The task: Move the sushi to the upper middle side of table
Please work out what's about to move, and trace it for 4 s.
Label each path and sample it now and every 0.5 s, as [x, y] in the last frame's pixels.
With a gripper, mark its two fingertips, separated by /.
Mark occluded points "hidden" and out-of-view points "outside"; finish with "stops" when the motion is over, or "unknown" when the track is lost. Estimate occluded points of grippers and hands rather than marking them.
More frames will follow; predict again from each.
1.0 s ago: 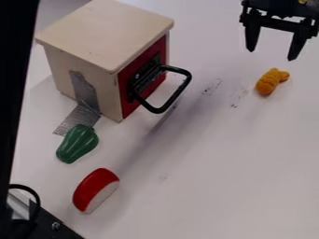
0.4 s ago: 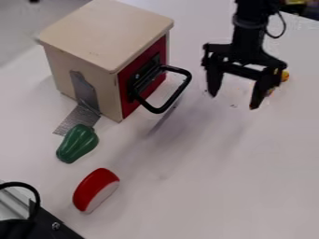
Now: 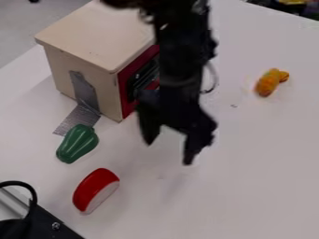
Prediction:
red and white toy sushi: [96, 191] [75, 199] [73, 205] [74, 207] [113, 167] [201, 87] [225, 55] [220, 69] [220, 73]
black robot gripper: [149, 144]/[187, 164] [76, 187]/[106, 212] [65, 198]/[92, 222] [68, 200]/[90, 219] [105, 161]/[131, 178] [189, 86]/[218, 97] [213, 55]/[238, 63] [209, 68]/[232, 75] [206, 70]/[238, 78]

